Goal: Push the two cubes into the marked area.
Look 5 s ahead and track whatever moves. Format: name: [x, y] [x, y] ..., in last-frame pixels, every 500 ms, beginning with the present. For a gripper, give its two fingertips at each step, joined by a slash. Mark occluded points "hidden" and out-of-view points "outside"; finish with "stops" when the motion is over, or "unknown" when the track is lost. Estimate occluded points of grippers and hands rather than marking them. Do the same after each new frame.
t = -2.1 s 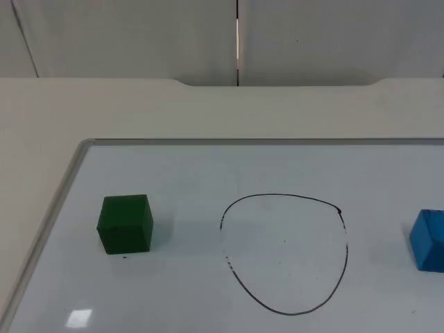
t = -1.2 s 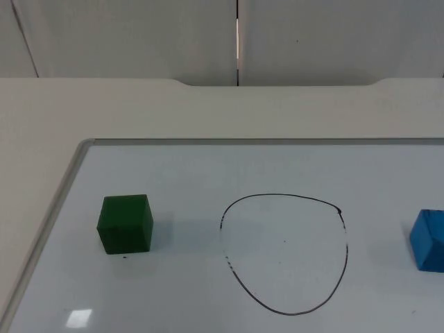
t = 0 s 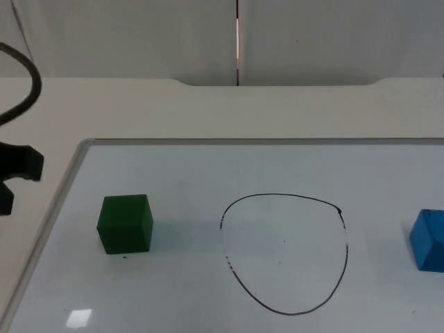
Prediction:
green cube: [126, 224] [126, 224] [126, 224] [126, 224] [126, 224] [126, 224] [130, 224] [149, 224] [168, 225] [177, 226] [181, 226]
robot's left gripper: outside [39, 237]/[39, 237] [59, 268]/[59, 268] [71, 257]/[71, 257] [73, 248]/[73, 248] [82, 236]/[82, 236] [106, 236]/[106, 236] [123, 237]/[123, 237] [139, 231]/[139, 231] [154, 229]/[154, 229] [156, 236]/[156, 236]

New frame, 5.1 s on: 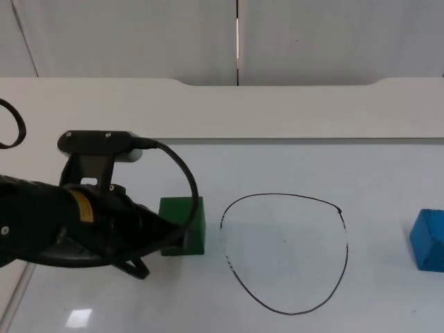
green cube: [182, 226] [194, 223] [201, 224] [215, 225] [232, 226] [237, 225] [261, 228] [266, 229] stops
robot's left gripper: [157, 236]/[157, 236] [168, 227]/[168, 227] [175, 226]/[175, 226] [189, 220]/[189, 220] [204, 219]/[204, 219] [211, 222]/[211, 222] [233, 226]/[233, 226] [240, 229]/[240, 229] [254, 241]/[254, 241] [235, 231]/[235, 231] [235, 220]/[235, 220]

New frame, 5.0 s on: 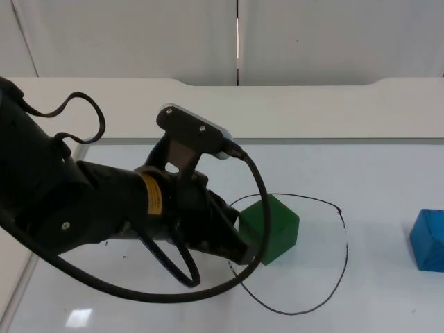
robot's left gripper: [235, 220]/[235, 220] [244, 230]/[244, 230] [247, 235]/[247, 235] [221, 217]/[221, 217] [151, 109]/[151, 109] [69, 57]/[69, 57] [24, 47]/[24, 47] outside outside outside outside

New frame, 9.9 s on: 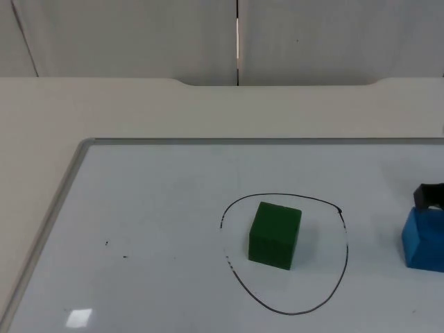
blue cube: [432, 239] [418, 238] [404, 236] [395, 234] [377, 232] [356, 229] [343, 229] [332, 230] [329, 230] [326, 230] [323, 230]
robot's right gripper: outside outside outside outside [394, 208]/[394, 208] [395, 210]/[395, 210] [380, 208]/[380, 208] [370, 209]/[370, 209] [365, 208]/[365, 208] [364, 207]/[364, 207] [368, 188]/[368, 188]

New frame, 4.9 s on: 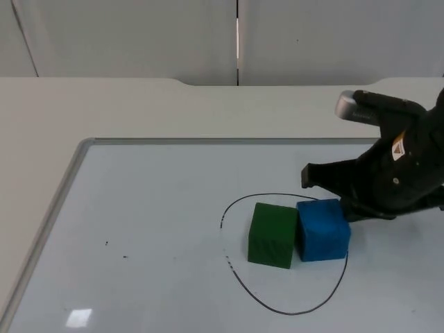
robot's right gripper: [362, 197]/[362, 197] [414, 148]/[414, 148] outside outside outside outside outside outside outside outside outside

